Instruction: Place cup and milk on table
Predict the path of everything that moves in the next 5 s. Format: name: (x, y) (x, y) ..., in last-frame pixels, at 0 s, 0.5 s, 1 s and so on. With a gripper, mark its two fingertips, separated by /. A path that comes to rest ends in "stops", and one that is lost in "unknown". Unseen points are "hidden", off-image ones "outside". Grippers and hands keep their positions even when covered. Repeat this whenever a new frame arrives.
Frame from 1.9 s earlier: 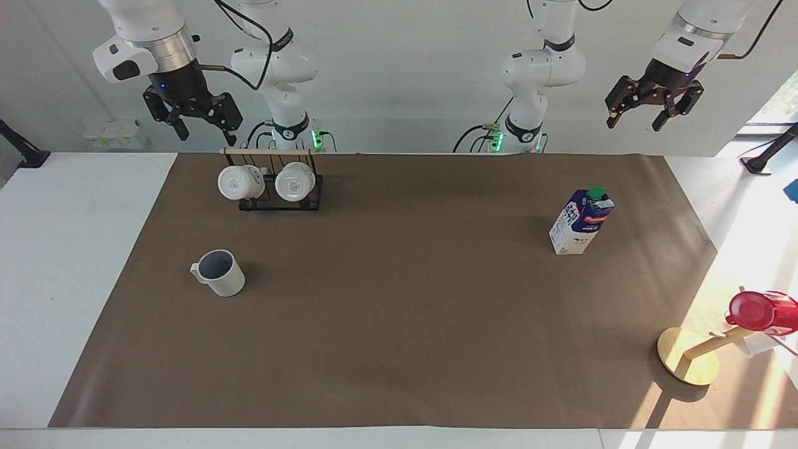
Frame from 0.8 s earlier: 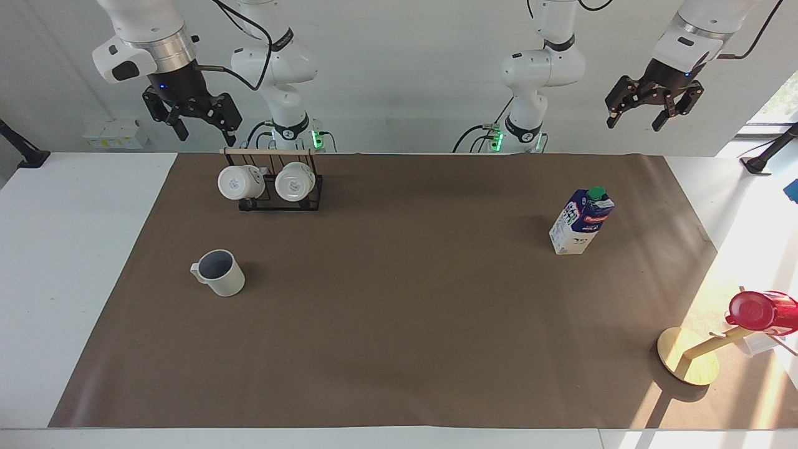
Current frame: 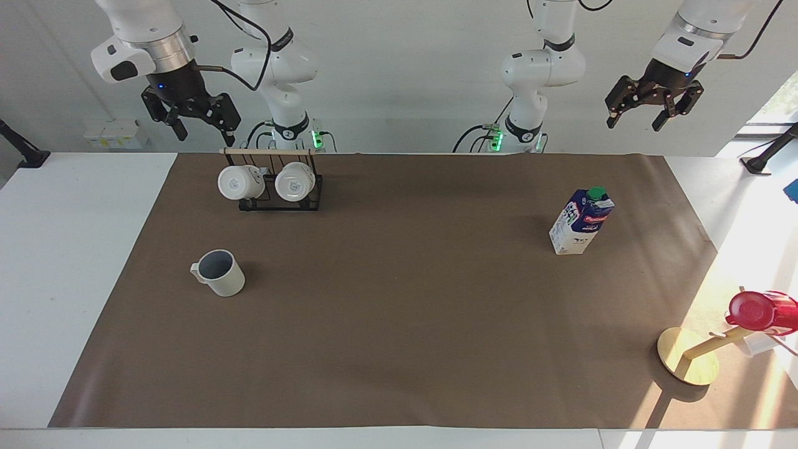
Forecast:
white mug with dark interior: (219, 273) (219, 273) (219, 273) (219, 273) (219, 273) (219, 273) (219, 273) (219, 273) (218, 273) (255, 271) (325, 253)
robot's left gripper: (612, 125)/(655, 127) (612, 125)/(655, 127) (612, 125)/(655, 127) (612, 125)/(655, 127) (612, 125)/(655, 127) (612, 125)/(655, 127) (612, 125)/(655, 127) (612, 125)/(654, 127) (601, 141)/(641, 143) (583, 175)/(620, 176) (577, 188)/(613, 191)
robot's right gripper: (185, 138)/(229, 143) (183, 137)/(227, 143) (179, 140)/(224, 146) (172, 155)/(216, 161) (170, 202)/(212, 208) (194, 253)/(231, 258) (210, 272)/(245, 276) (223, 276)/(248, 279) (236, 279)/(238, 279) (271, 276)/(273, 276) (346, 258)/(348, 258)

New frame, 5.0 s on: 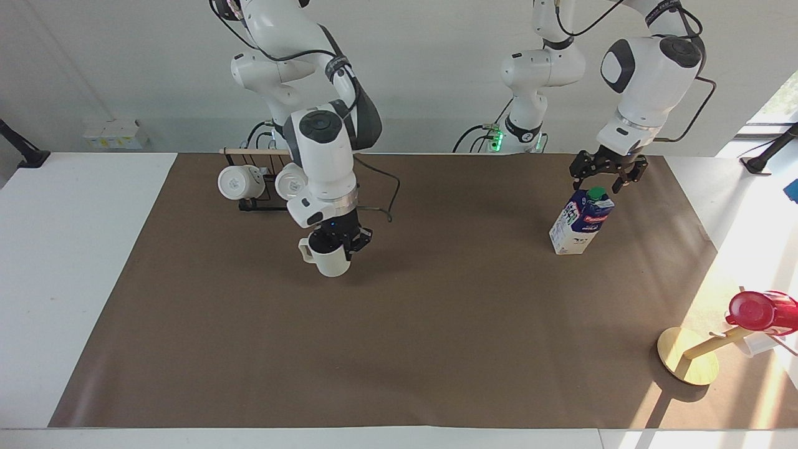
white mug with dark interior: (325, 253) (380, 240) (404, 236) (409, 237) stops
blue and white milk carton: (580, 222) (580, 222) (580, 222) (580, 222) (584, 223) (583, 224) (561, 221) (524, 216) (484, 219) (466, 229) (464, 230)
robot's left gripper: (577, 188)/(613, 191) (574, 197)/(610, 200) (573, 202)/(609, 204) (574, 205)/(605, 207) (581, 208)/(601, 210) (591, 206)/(610, 207) (564, 205)/(583, 205) (525, 199)/(543, 199) (478, 202)/(496, 201) (459, 217)/(477, 215) (459, 218)/(477, 216)
robot's right gripper: (346, 258)/(348, 258) (405, 244)/(406, 244) (422, 244)/(423, 245) (419, 242)/(430, 245) (407, 237)/(440, 246) (363, 235)/(398, 245) (286, 231)/(321, 244) (220, 214)/(256, 226) (169, 189)/(210, 199) (176, 150)/(221, 159) (193, 150)/(238, 156)

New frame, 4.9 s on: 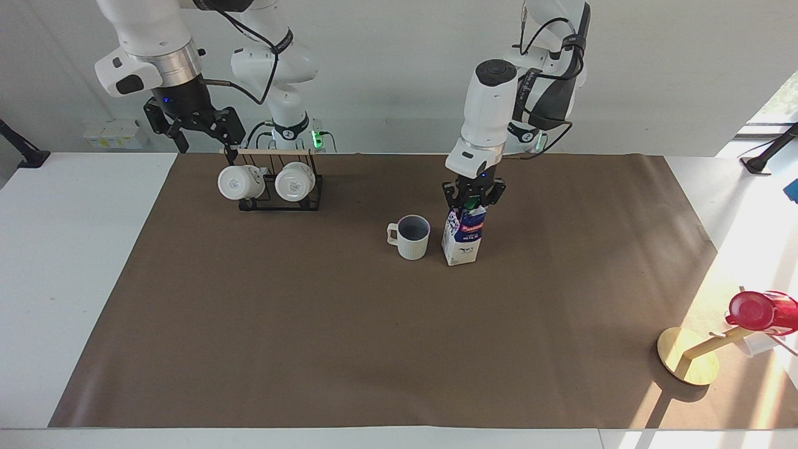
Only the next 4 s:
robot's left gripper: (459, 218)/(477, 216) (457, 217)/(475, 216) (456, 216)/(477, 216) (461, 208)/(499, 206) (531, 180)/(573, 178) (594, 157)/(638, 155) (623, 144)/(665, 142) (608, 141)/(650, 142) (604, 138)/(646, 141)

